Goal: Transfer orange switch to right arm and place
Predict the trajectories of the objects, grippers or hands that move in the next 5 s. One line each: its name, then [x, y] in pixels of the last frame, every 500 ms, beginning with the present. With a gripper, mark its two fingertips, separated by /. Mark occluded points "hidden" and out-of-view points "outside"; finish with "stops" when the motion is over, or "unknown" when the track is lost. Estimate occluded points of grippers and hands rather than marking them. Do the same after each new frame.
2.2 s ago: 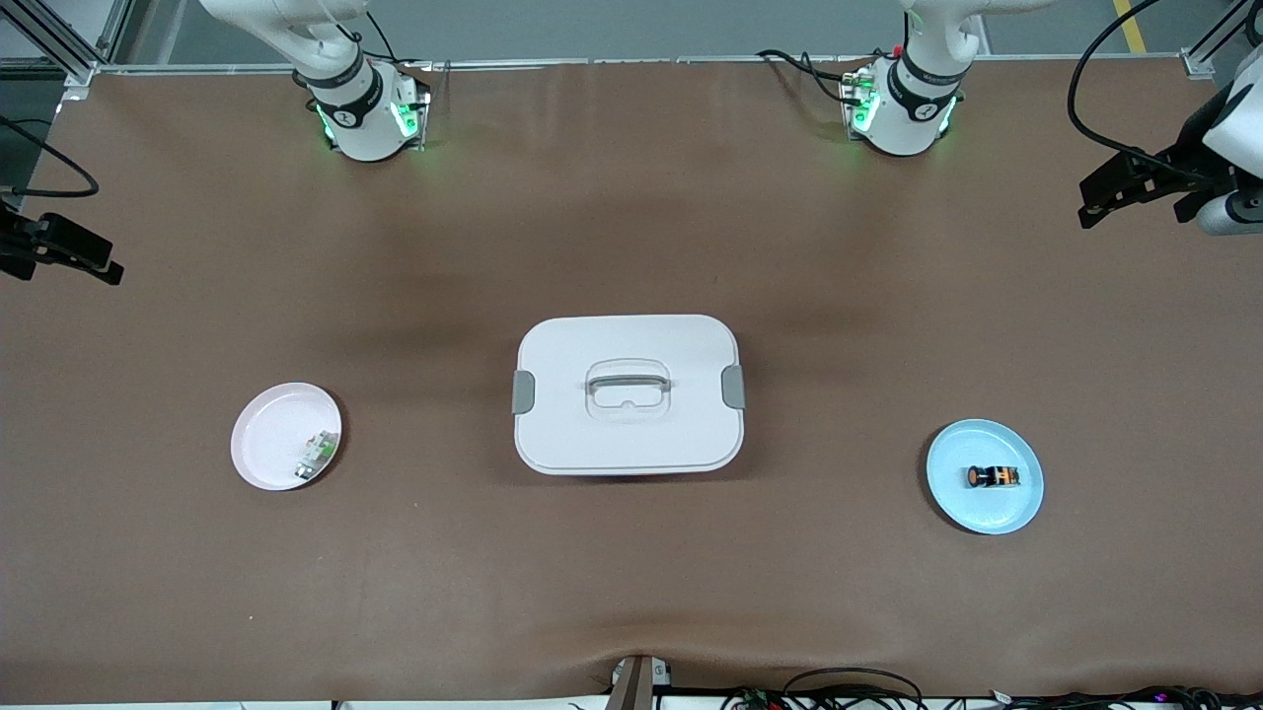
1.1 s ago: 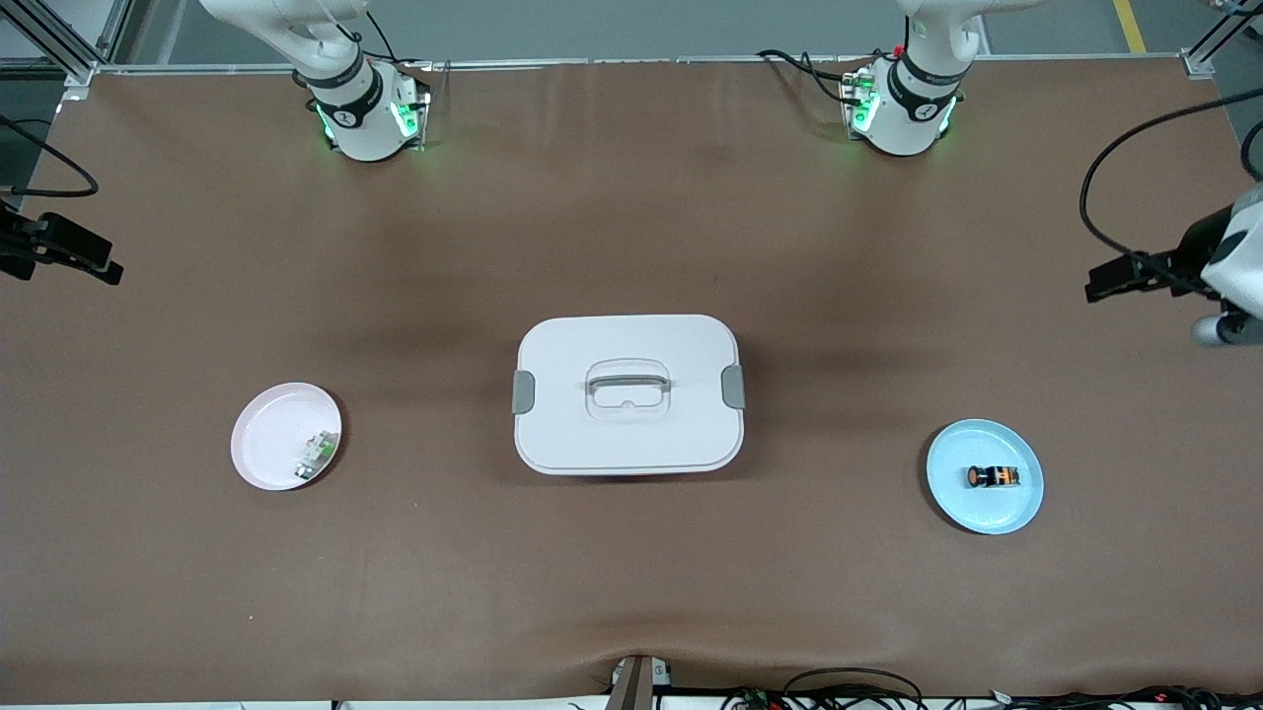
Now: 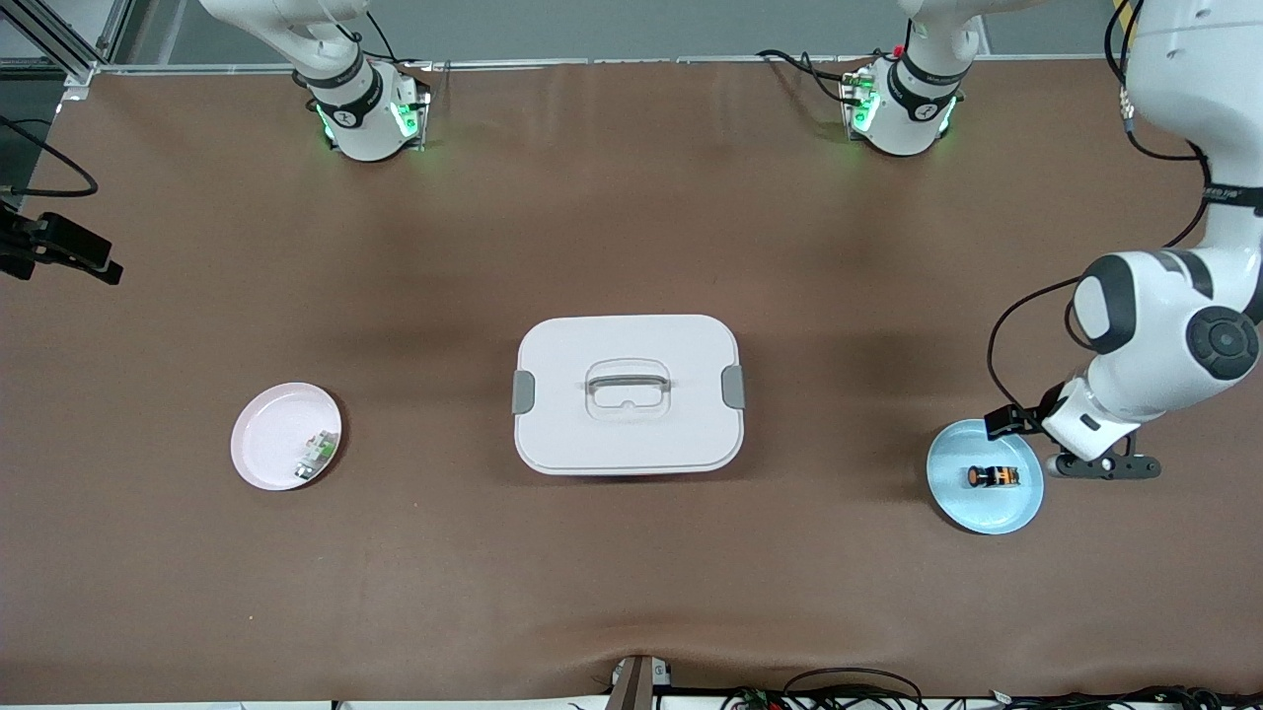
orange and black switch: [993, 475] [993, 475] [993, 475] [993, 474] [993, 473] [988, 470] [958, 461] [924, 452] [867, 439] [816, 418] [777, 398]
robot's left gripper: [993, 435]/[1051, 437] [976, 455]/[1031, 460] [977, 468]/[1032, 472] [973, 481]/[1027, 485] [977, 483]/[1017, 486] [985, 476]/[1027, 480] [966, 463]/[1007, 468] [918, 460]/[957, 457] [859, 451]/[894, 433] [805, 433]/[834, 405] [760, 415]/[788, 383]
robot's right gripper: [35, 272]/[117, 277] [35, 272]/[117, 277] [35, 272]/[117, 277] [35, 272]/[116, 277] [34, 272]/[116, 277] [34, 272]/[116, 276] [29, 270]/[111, 275] [3, 260]/[87, 268] [22, 265]/[106, 271] [80, 288]/[162, 290] [175, 314]/[252, 312]

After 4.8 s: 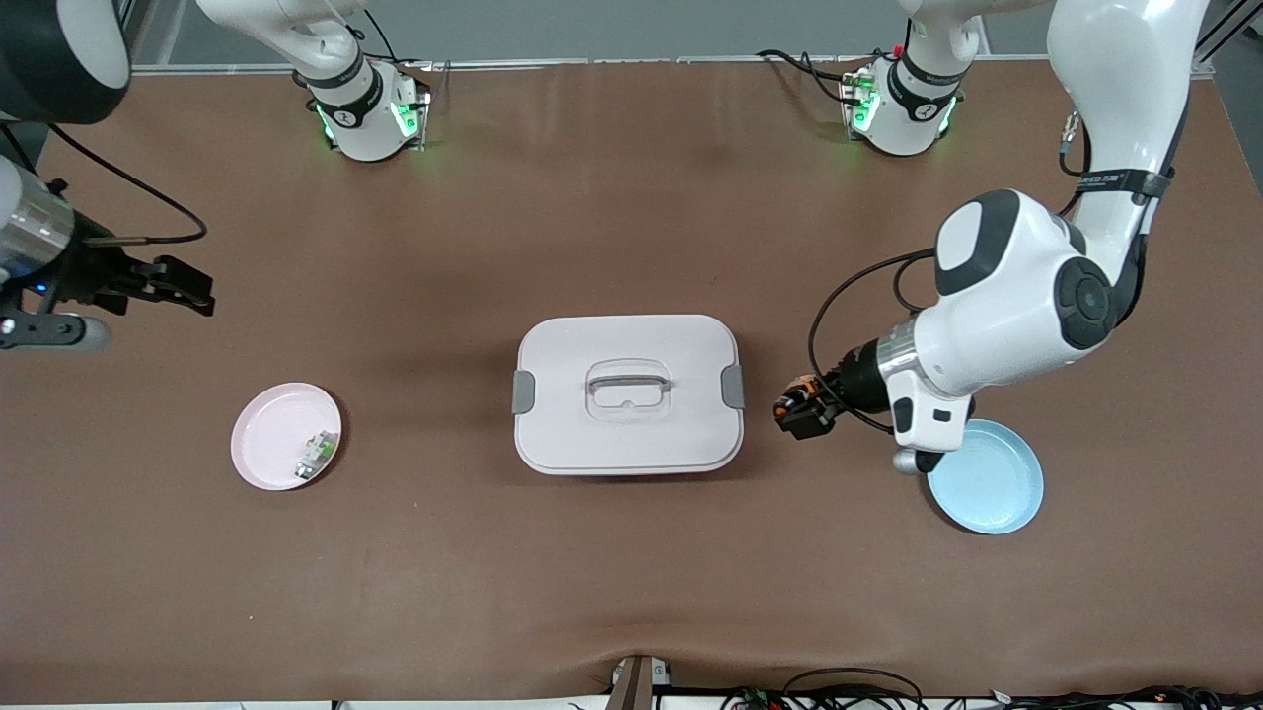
orange and black switch: [789, 404] [762, 390] [741, 378] [732, 374] [733, 370] [734, 367] [706, 345] [677, 329] [661, 305] [651, 287] [645, 282]
robot's left gripper: [782, 422]/[810, 392] [757, 414]/[785, 381] [728, 399]/[757, 367] [720, 397]/[749, 364] [721, 398]/[749, 365] [723, 392]/[750, 358] [693, 375]/[716, 336] [663, 359]/[684, 318] [649, 334]/[671, 292] [635, 317]/[657, 275] [634, 315]/[655, 273]
robot's right gripper: [128, 306]/[208, 307] [249, 315]/[315, 308] [345, 301]/[402, 298] [425, 302]/[472, 298] [476, 276]/[515, 271] [571, 265]/[611, 256] [602, 263]/[636, 261] [622, 269]/[658, 268] [627, 279]/[663, 279] [631, 288]/[668, 290] [632, 288]/[669, 290]

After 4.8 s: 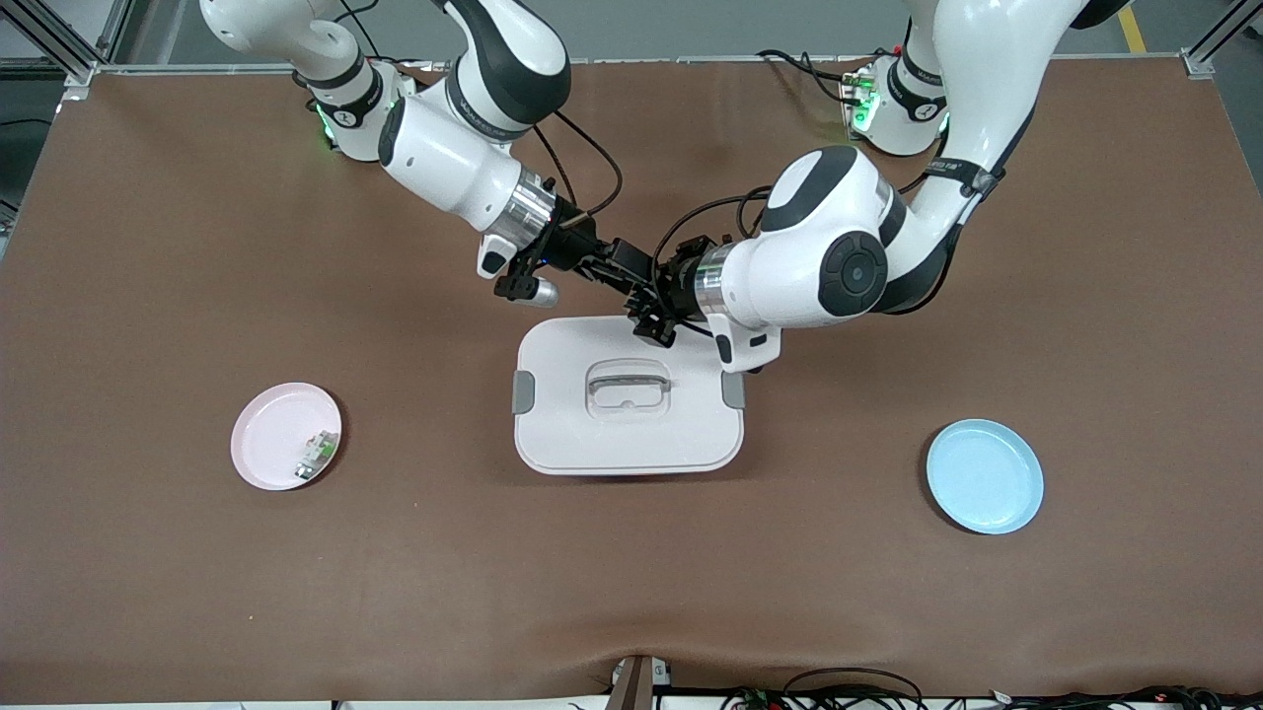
orange and black switch: [645, 282] [644, 282] [644, 282] [639, 285] [631, 290] [606, 295] [484, 308] [356, 335] [289, 363] [260, 400] [258, 415]
robot's left gripper: [634, 316]/[656, 274] [631, 313]/[653, 271] [632, 313]/[654, 271] [631, 319]/[659, 266] [658, 343]/[684, 283] [753, 391]/[781, 332] [893, 401]/[940, 353] [995, 406]/[1062, 369] [1060, 368]/[1137, 337] [1095, 305]/[1181, 289] [1094, 269]/[1180, 257]
robot's right gripper: [632, 288]/[669, 290] [642, 291]/[667, 293] [649, 293]/[665, 293] [649, 293]/[666, 294] [647, 295]/[663, 296] [614, 296]/[632, 295] [488, 296]/[513, 288] [337, 343]/[361, 325] [273, 373]/[294, 350] [246, 412]/[262, 388] [245, 434]/[255, 409]

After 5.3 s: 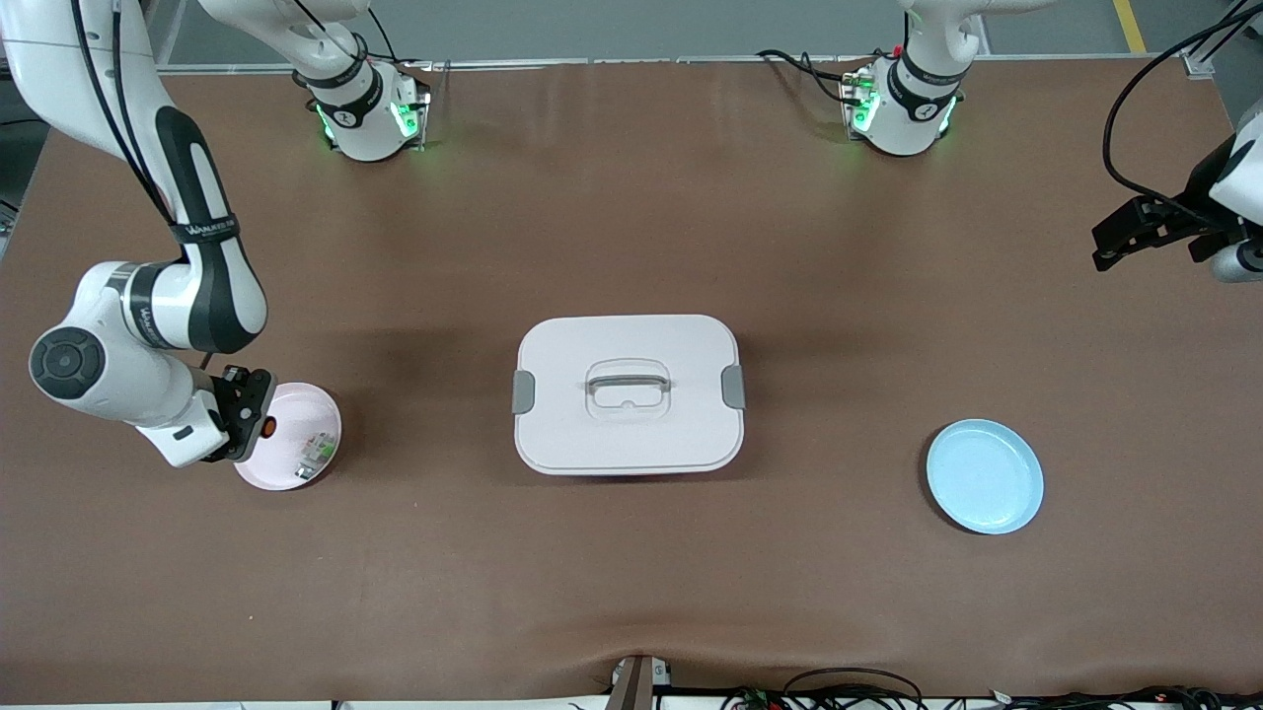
orange and black switch: [259, 422] [267, 422] [275, 422] [282, 422] stops
robot's left gripper: [1100, 264]/[1188, 255] [1101, 259]/[1191, 253] [1094, 259]/[1184, 253] [1070, 262]/[1155, 261] [1063, 262]/[1149, 261] [1064, 261]/[1150, 261] [1063, 259]/[1148, 258] [1061, 257]/[1146, 256] [1061, 253]/[1146, 252] [1064, 242]/[1151, 241] [1052, 231]/[1139, 232]
robot's right gripper: [248, 436]/[257, 411] [258, 434]/[266, 410] [274, 431]/[282, 408] [277, 432]/[284, 410] [280, 433]/[288, 411] [282, 433]/[289, 411] [275, 447]/[291, 399] [277, 446]/[294, 396] [269, 434]/[296, 389] [256, 437]/[301, 410] [242, 447]/[293, 445]

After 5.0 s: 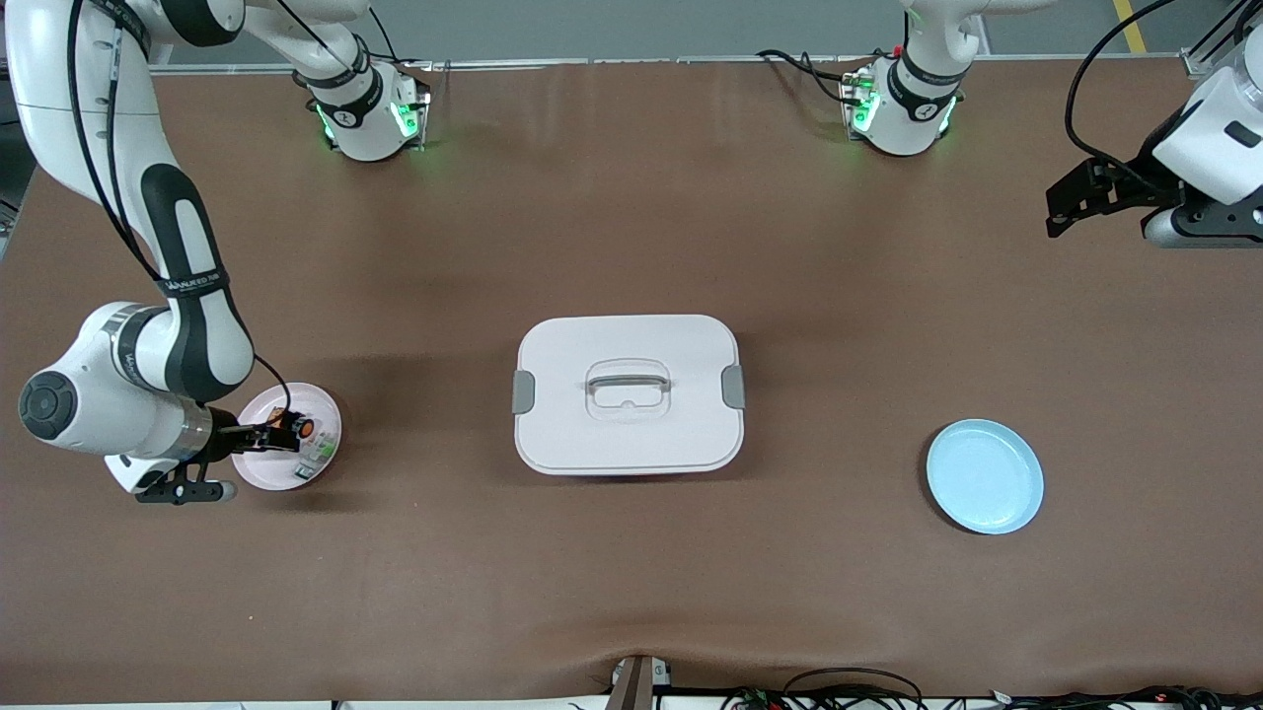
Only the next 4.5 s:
robot's left gripper: [1052, 231]/[1139, 232] [1053, 230]/[1140, 230] [1057, 230]/[1143, 229] [1062, 229]/[1150, 227] [1063, 229]/[1151, 227] [1063, 228]/[1151, 227] [1063, 228]/[1150, 226] [1064, 228]/[1151, 226] [1065, 228]/[1153, 226] [1078, 208]/[1169, 205]
robot's right gripper: [243, 446]/[293, 445] [224, 445]/[278, 442] [205, 396]/[263, 395] [163, 341]/[228, 340] [130, 295]/[199, 295] [126, 273]/[195, 273] [70, 273]/[148, 273] [71, 285]/[148, 286] [92, 296]/[168, 296] [90, 297]/[166, 297]

